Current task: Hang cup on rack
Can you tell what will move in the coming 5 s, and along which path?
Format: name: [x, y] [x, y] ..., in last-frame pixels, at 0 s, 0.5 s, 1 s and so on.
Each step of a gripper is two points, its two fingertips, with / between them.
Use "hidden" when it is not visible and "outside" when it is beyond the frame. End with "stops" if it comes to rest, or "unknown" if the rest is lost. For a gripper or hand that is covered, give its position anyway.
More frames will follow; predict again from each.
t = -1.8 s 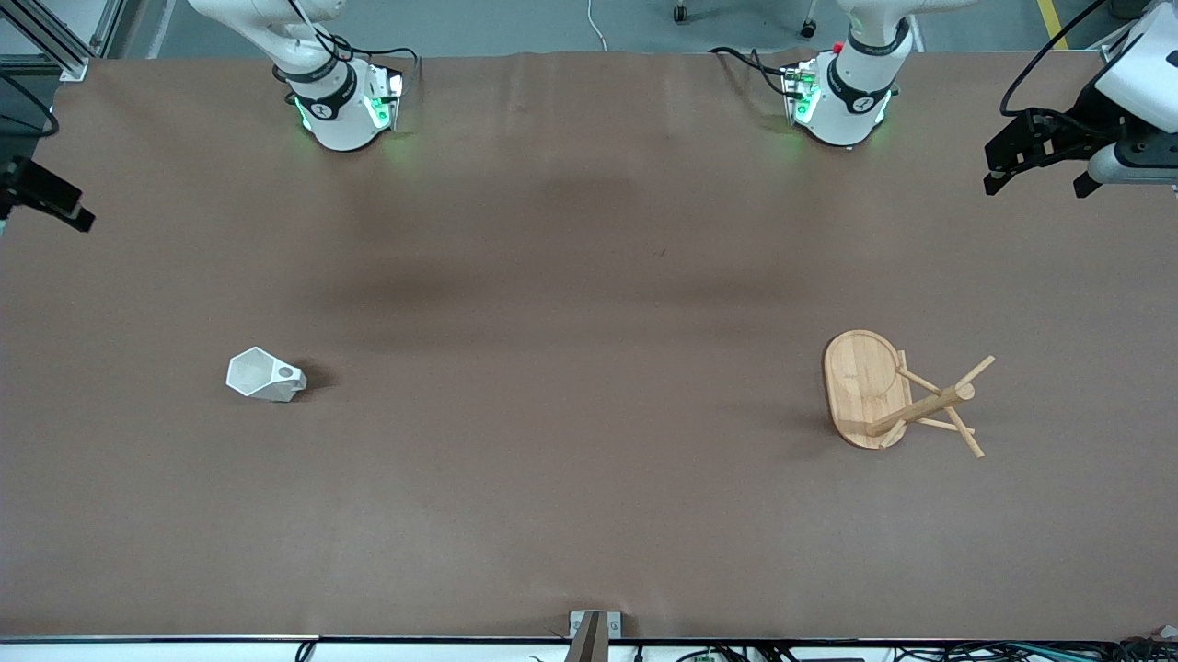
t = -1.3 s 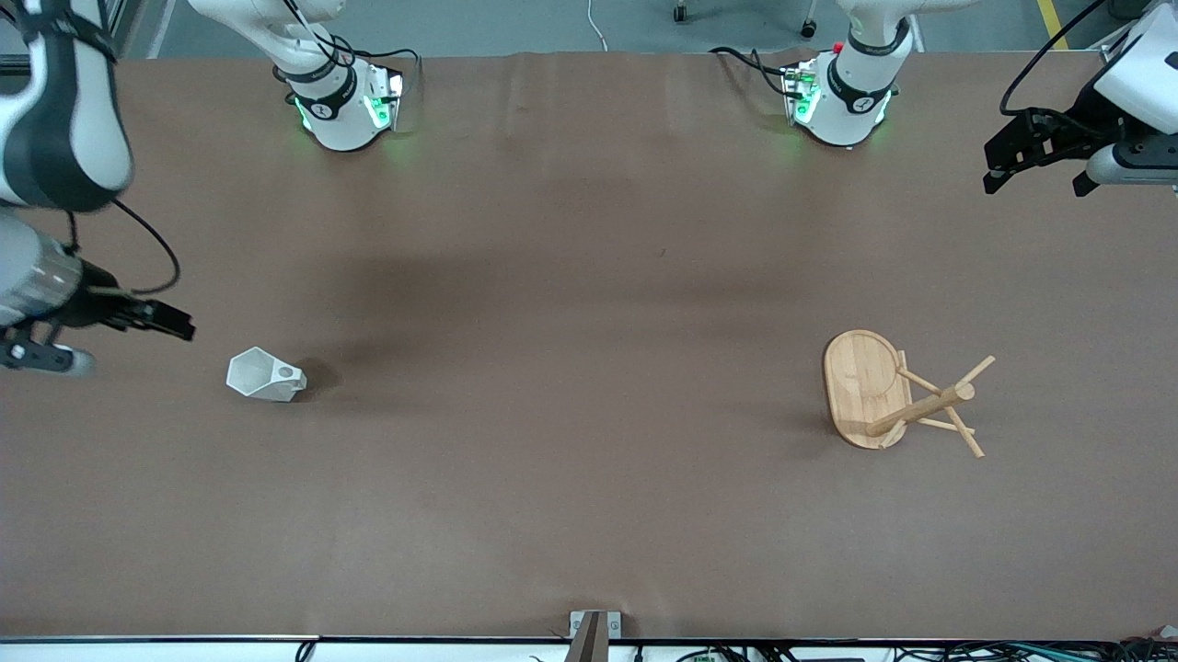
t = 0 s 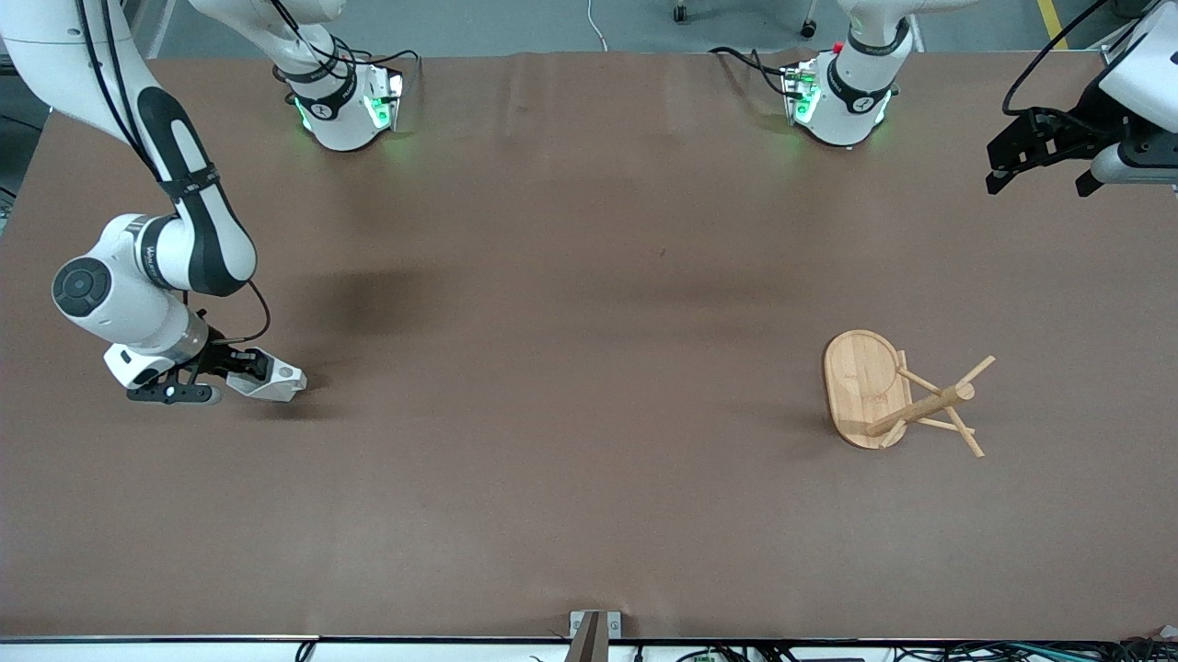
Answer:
white faceted cup: [265, 375] [286, 371] [318, 365] [394, 342] [513, 293] [559, 263] [569, 255] [575, 251] stops
robot's left gripper: [992, 188]/[1075, 190] [992, 194]/[1075, 197] [992, 193]/[1075, 196] [981, 196]/[1063, 200] [849, 214]/[923, 234] [698, 178]/[760, 216] [631, 179]/[687, 226] [600, 191]/[644, 247] [598, 206]/[633, 265] [584, 214]/[618, 273] [575, 223]/[602, 272]
robot's right gripper: [227, 374]/[258, 374] [241, 377]/[243, 377] [230, 377]/[232, 377] [383, 349]/[384, 349] [501, 297]/[502, 296] [545, 271]/[546, 270] [557, 262]/[558, 261] [562, 258]/[563, 257] stops

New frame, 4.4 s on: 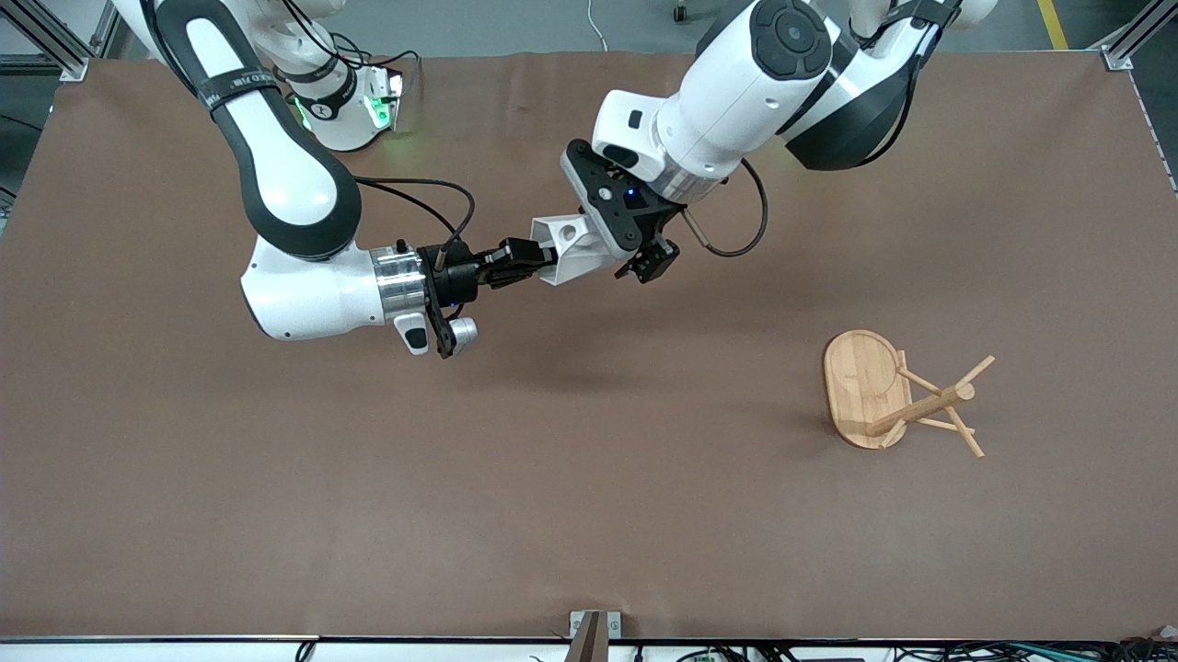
white faceted cup: [580, 246] [579, 249] [578, 251] [577, 256] [580, 272] [606, 296] [655, 310] [704, 324] [763, 338] [825, 351] [828, 369]
robot's left gripper: [585, 213]/[619, 272] [575, 222]/[603, 272] [575, 223]/[601, 271] [577, 229]/[603, 276] [579, 239]/[605, 284] [602, 268]/[641, 301] [623, 276]/[666, 302] [683, 298]/[729, 319] [756, 292]/[802, 310] [811, 319]/[854, 338] [810, 339]/[852, 356]
robot's right gripper: [568, 253]/[569, 252] [566, 258]/[567, 257] [565, 258]/[566, 258] [556, 257]/[565, 250] [428, 331]/[455, 317] [241, 367]/[293, 356] [91, 342]/[168, 340] [29, 245]/[111, 255] [27, 235]/[101, 248] [9, 232]/[86, 244] [21, 213]/[95, 230]

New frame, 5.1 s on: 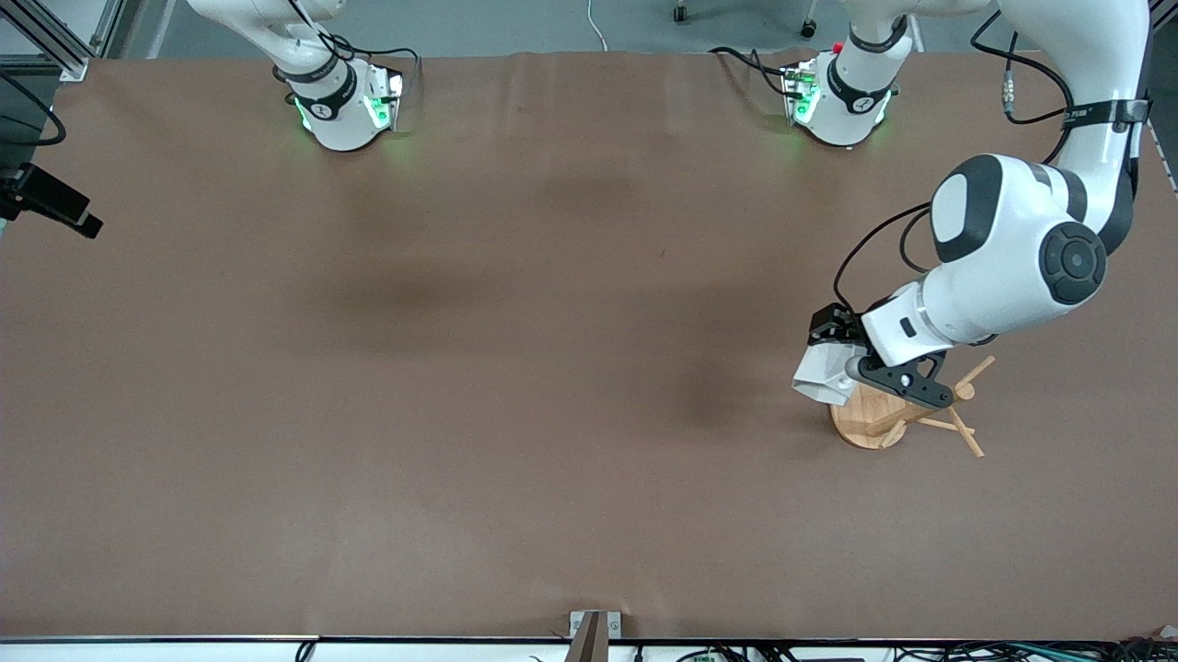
white faceted cup: [828, 371] [837, 373] [843, 376] [850, 378] [858, 379] [865, 381] [874, 383] [880, 384] [884, 384] [889, 390] [897, 400]
robot's left gripper: [814, 340]/[855, 357] [822, 343]/[864, 359] [829, 346]/[871, 361] [835, 348]/[878, 363] [848, 351]/[890, 366] [853, 352]/[895, 367] [859, 353]/[902, 367] [863, 354]/[905, 367] [869, 355]/[911, 368] [866, 352]/[919, 368] [870, 349]/[925, 366]

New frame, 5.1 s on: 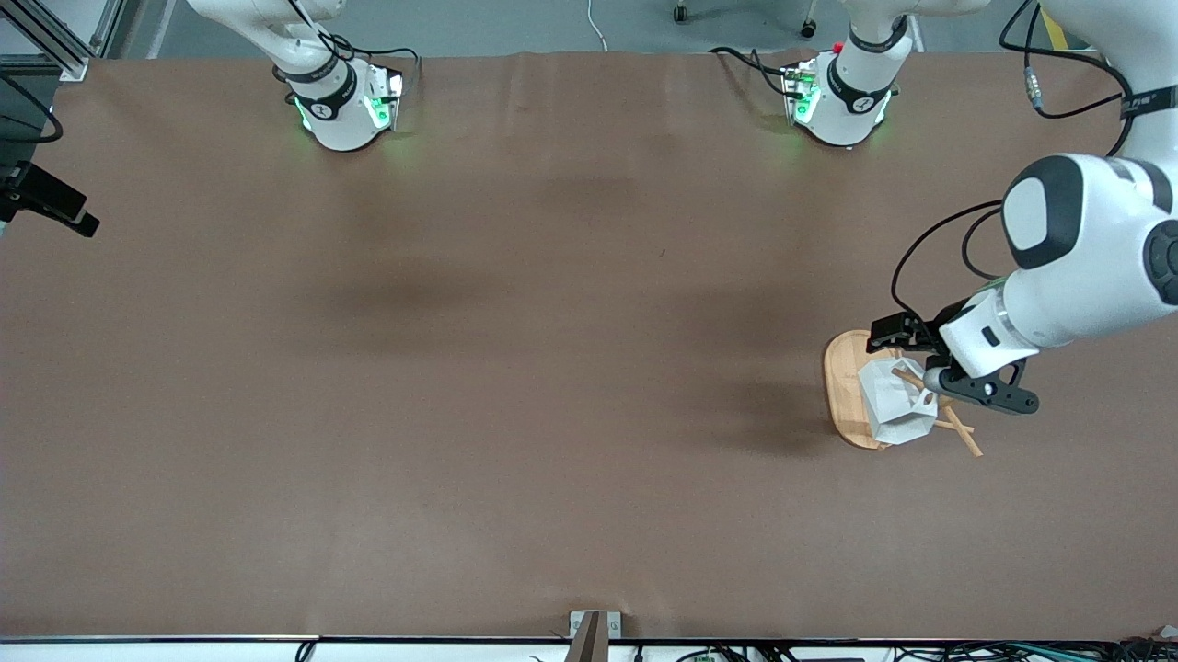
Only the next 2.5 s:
robot's left gripper: [872, 347]/[927, 363] [931, 299]/[998, 318] [1010, 248]/[1087, 267] [1014, 211]/[1096, 224] [1000, 203]/[1082, 209] [1008, 203]/[1092, 206]

